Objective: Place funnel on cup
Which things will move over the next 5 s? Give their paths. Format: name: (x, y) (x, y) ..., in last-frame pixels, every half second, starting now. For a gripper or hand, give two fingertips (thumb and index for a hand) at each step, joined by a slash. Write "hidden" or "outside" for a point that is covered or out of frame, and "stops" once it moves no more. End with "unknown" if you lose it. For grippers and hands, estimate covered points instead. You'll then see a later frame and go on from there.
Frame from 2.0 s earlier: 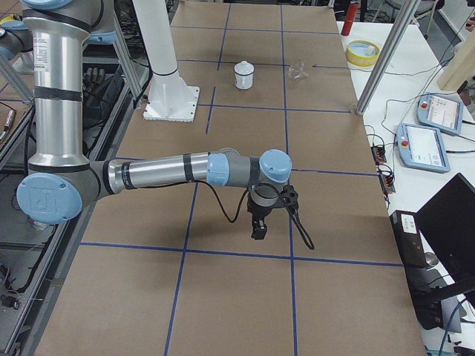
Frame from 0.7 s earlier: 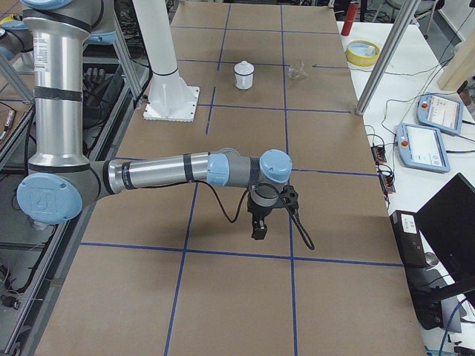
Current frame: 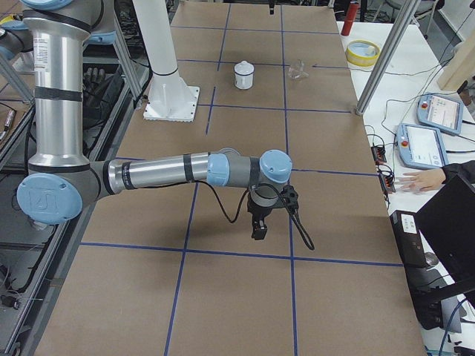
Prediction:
left gripper: (272, 15)/(272, 13) (262, 28)/(262, 26) (253, 42)/(253, 38) (248, 51)/(248, 48) (245, 59)/(245, 56) (244, 62)/(244, 59) stops
human hand: (403, 174)/(397, 179) (400, 174)/(394, 179) (396, 175)/(391, 179) (396, 174)/(391, 179) (396, 174)/(391, 179) (396, 174)/(391, 179) (396, 174)/(391, 179) (396, 174)/(391, 180) (395, 176)/(390, 182) (395, 178)/(390, 185) (394, 180)/(389, 188)

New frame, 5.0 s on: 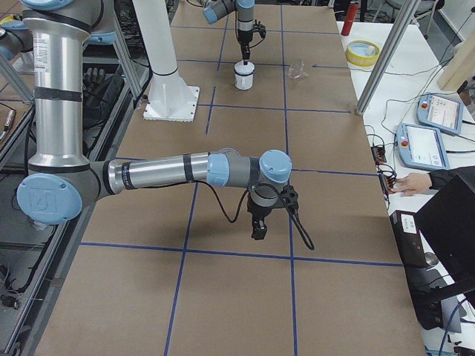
white cup lid: (244, 67) (252, 51) (254, 50) (255, 55) (255, 61) (255, 67) stops
left gripper: (246, 65)/(246, 62) (253, 49)/(253, 47) (254, 49)/(254, 46) (255, 53)/(255, 50) (256, 59)/(256, 56) (256, 65)/(256, 62) (267, 64)/(271, 61) (278, 62)/(287, 60) (289, 60)/(303, 59) (293, 63)/(304, 62) (295, 66)/(303, 65)
human hand: (394, 180)/(389, 188) (394, 181)/(389, 189) (395, 180)/(389, 189) (393, 172)/(388, 181) (391, 162)/(386, 169) (388, 152)/(384, 158) (390, 151)/(387, 157) (393, 149)/(389, 155) (395, 148)/(392, 154) outside outside

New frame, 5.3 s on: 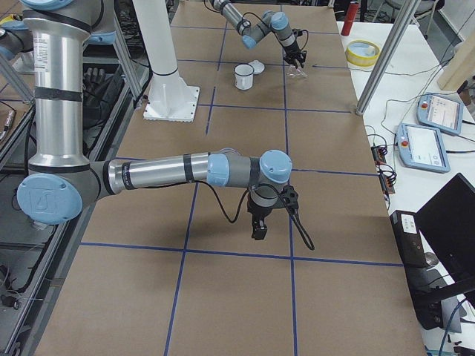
clear funnel: (296, 71) (296, 61) (288, 52) (264, 48) (251, 51) (244, 59) (240, 64) stops
left gripper: (297, 68)/(303, 67) (300, 58)/(304, 57) (294, 50)/(297, 49) (271, 48)/(273, 46) (257, 53)/(259, 50) (249, 61)/(250, 58) (245, 65)/(246, 62) (250, 63)/(251, 60) (258, 54)/(259, 50) (271, 34)/(271, 31) (283, 15)/(284, 13)

